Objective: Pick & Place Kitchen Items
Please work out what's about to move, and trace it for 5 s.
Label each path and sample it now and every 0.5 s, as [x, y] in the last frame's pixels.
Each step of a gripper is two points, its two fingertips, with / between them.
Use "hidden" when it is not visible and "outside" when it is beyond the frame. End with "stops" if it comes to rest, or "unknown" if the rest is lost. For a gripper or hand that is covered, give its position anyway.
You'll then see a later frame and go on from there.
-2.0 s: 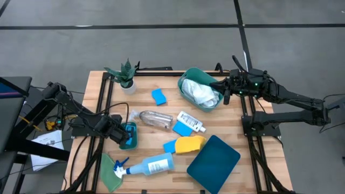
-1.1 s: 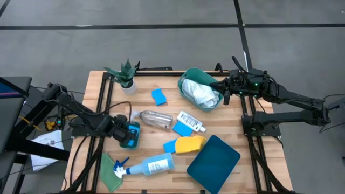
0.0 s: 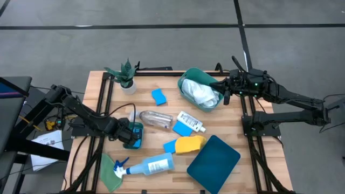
robot's left gripper: [132, 137]/[132, 137] [129, 135]/[129, 135] [129, 135]/[130, 135] [127, 137]/[130, 137] [121, 144]/[121, 144] [119, 145]/[119, 145] [121, 146]/[121, 146] [124, 146]/[124, 146] [126, 149]/[126, 149] [139, 132]/[139, 133] [140, 134]/[142, 138]

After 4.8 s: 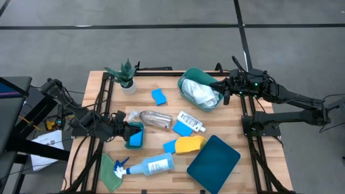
robot's left gripper: [140, 128]/[142, 130] [137, 149]/[136, 153] [109, 171]/[109, 174] [105, 170]/[104, 175] [107, 171]/[106, 176] [109, 167]/[109, 172] [109, 163]/[109, 168] [109, 162]/[110, 166] [109, 162]/[110, 162] [108, 165]/[109, 168] [106, 164]/[109, 173]

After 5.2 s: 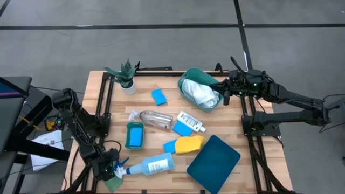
green scouring pad: [110, 173] [111, 172] [113, 172] [113, 171] [114, 169] [114, 168] [116, 166] [119, 159] [119, 152] stops
robot's left gripper: [106, 163]/[109, 170] [108, 162]/[108, 162] [111, 166]/[111, 170] [109, 161]/[111, 170] [112, 154]/[114, 159] [116, 155]/[116, 156] [117, 155]/[118, 155] [118, 149]/[118, 149] [115, 143]/[115, 143] [114, 140]/[114, 140] [120, 148]/[120, 148]

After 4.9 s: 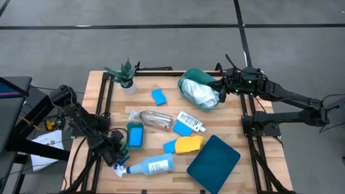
green scouring pad: [119, 153] [120, 155] [120, 156] [120, 156] [120, 155] [120, 153] [120, 153] [125, 155] [130, 157] [139, 153] [148, 140]
robot's left gripper: [119, 146]/[119, 146] [119, 153]/[119, 153] [118, 153]/[122, 157] [117, 151]/[119, 153] [118, 151]/[118, 151] [118, 146]/[118, 146] [120, 153]/[120, 153] [122, 154]/[122, 154] [128, 154]/[128, 154] [135, 148]/[135, 148] [141, 137]/[141, 137]

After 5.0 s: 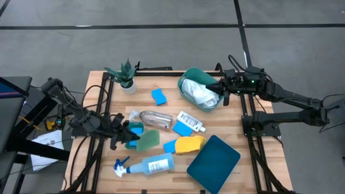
green scouring pad: [148, 140] [162, 130] [167, 119] [168, 118] stops
robot's left gripper: [141, 137]/[141, 137] [155, 129]/[155, 129] [161, 120]/[161, 120] [161, 117]/[161, 117] [161, 117]/[161, 117] [161, 117]/[161, 117] [161, 115]/[161, 115] [160, 110]/[160, 110] [160, 109]/[160, 109] [160, 109]/[160, 109] [160, 109]/[161, 112]
robot's right gripper: [206, 87]/[206, 87] [206, 86]/[206, 84] [203, 88]/[201, 84] [184, 96]/[182, 92] [170, 103]/[167, 99] [164, 115]/[161, 109] [165, 116]/[161, 109] [165, 116]/[161, 109] [164, 115]/[162, 110] [163, 113]/[163, 113] [163, 113]/[163, 113]

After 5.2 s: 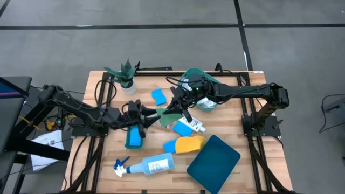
green scouring pad: [169, 116] [172, 103] [190, 82] [203, 89] [208, 92] [208, 94] [207, 95] [205, 95] stops
robot's left gripper: [160, 112]/[161, 117] [159, 122]/[160, 128] [160, 120]/[160, 125] [160, 118]/[161, 123] stops
robot's right gripper: [164, 113]/[164, 113] [167, 100]/[167, 100] [189, 78]/[189, 78] [204, 84]/[204, 84] [204, 87]/[204, 87] [202, 92]/[202, 92] [201, 91]/[202, 91] [197, 91]/[200, 91] [198, 85]/[201, 85] [200, 81]/[203, 80] [197, 85]/[199, 84]

